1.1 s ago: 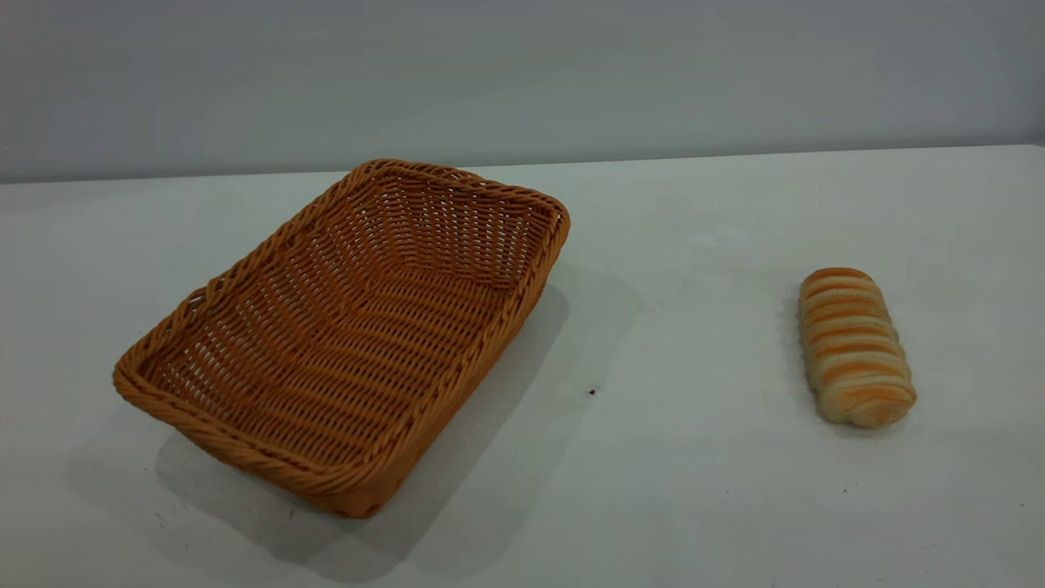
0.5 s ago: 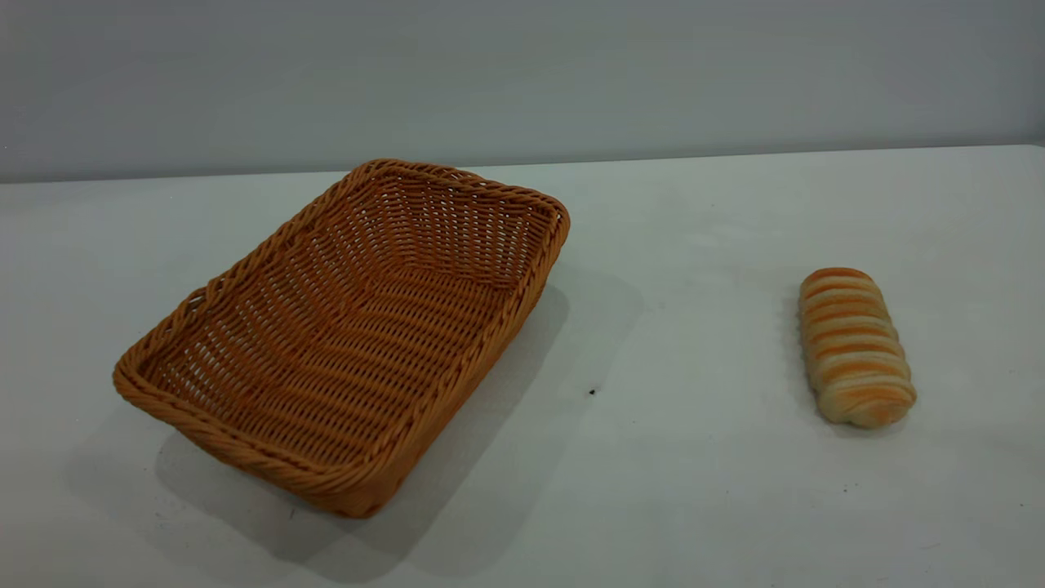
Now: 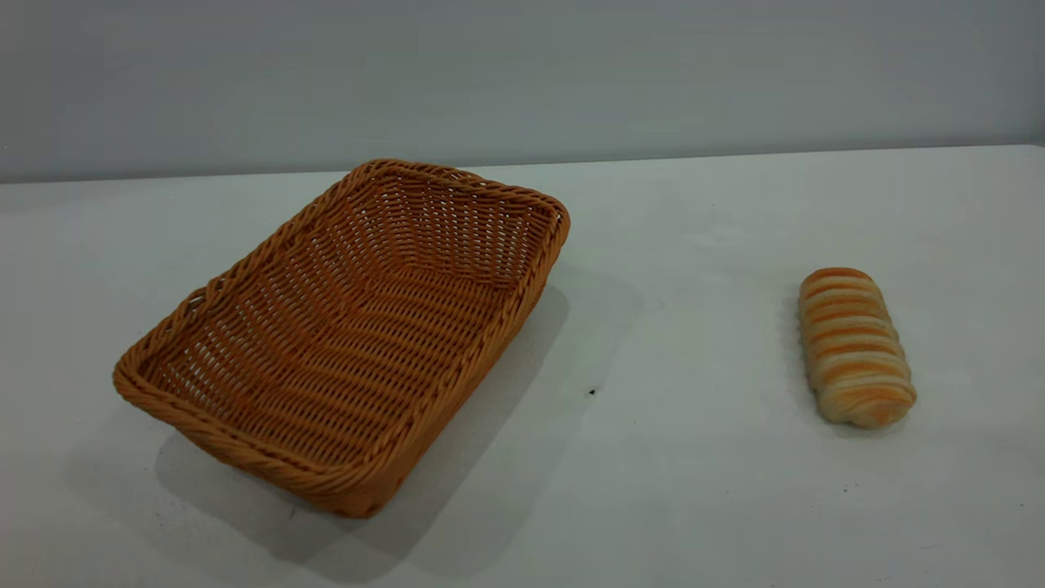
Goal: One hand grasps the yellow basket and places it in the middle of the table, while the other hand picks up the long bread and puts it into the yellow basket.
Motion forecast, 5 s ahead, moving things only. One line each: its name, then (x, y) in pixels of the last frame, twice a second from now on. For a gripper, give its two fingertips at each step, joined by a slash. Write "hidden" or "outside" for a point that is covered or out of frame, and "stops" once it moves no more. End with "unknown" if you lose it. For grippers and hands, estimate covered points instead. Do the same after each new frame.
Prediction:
yellow-brown wicker basket: (349, 333) (349, 333) (349, 333) (349, 333) (364, 333) (390, 333) (447, 304) (487, 304) (490, 338) stops
long striped bread: (856, 346) (856, 346) (856, 346) (856, 346) (856, 346) (856, 346) (856, 346) (856, 346) (858, 341) (842, 296) (601, 223)
robot's left gripper: outside outside outside (75, 389)/(164, 335) (218, 461)/(290, 402) (259, 459)/(269, 448) (256, 364)/(268, 356) (304, 325)/(315, 322) (304, 360)/(339, 355) (186, 191)/(262, 190) outside
robot's right gripper: outside outside outside (810, 41)/(875, 43) (769, 103)/(832, 100) (776, 102)/(839, 97) (884, 171)/(951, 172) (842, 252)/(901, 248) (845, 350)/(896, 347) (863, 272)/(869, 271) (582, 218)/(588, 217)

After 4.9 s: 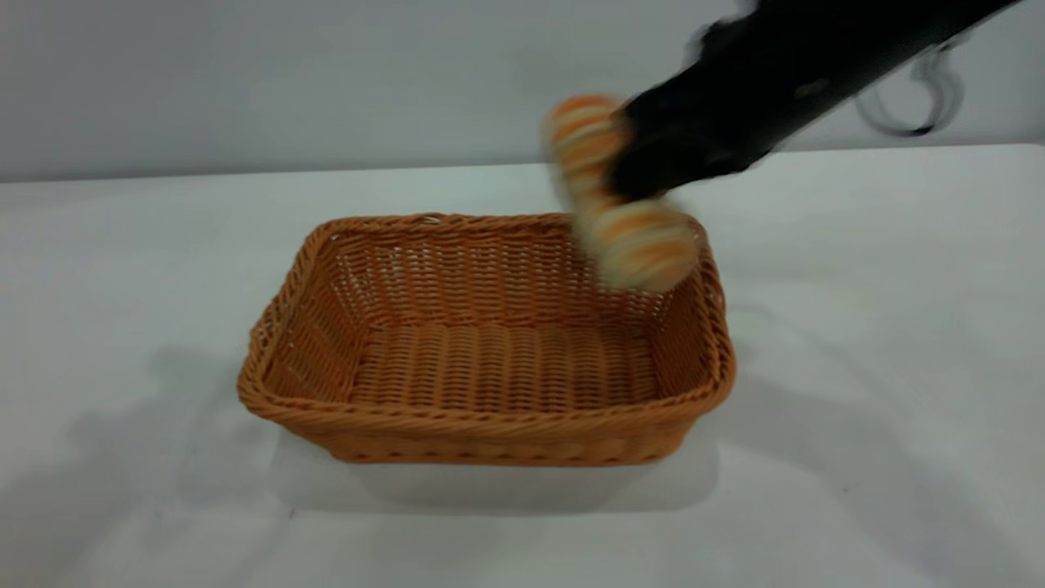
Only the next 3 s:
long striped bread: (619, 194) (548, 324) (550, 350) stops
robot's right gripper: (630, 188)/(636, 187) (525, 271)/(566, 254) (832, 63)/(888, 43) outside outside outside outside

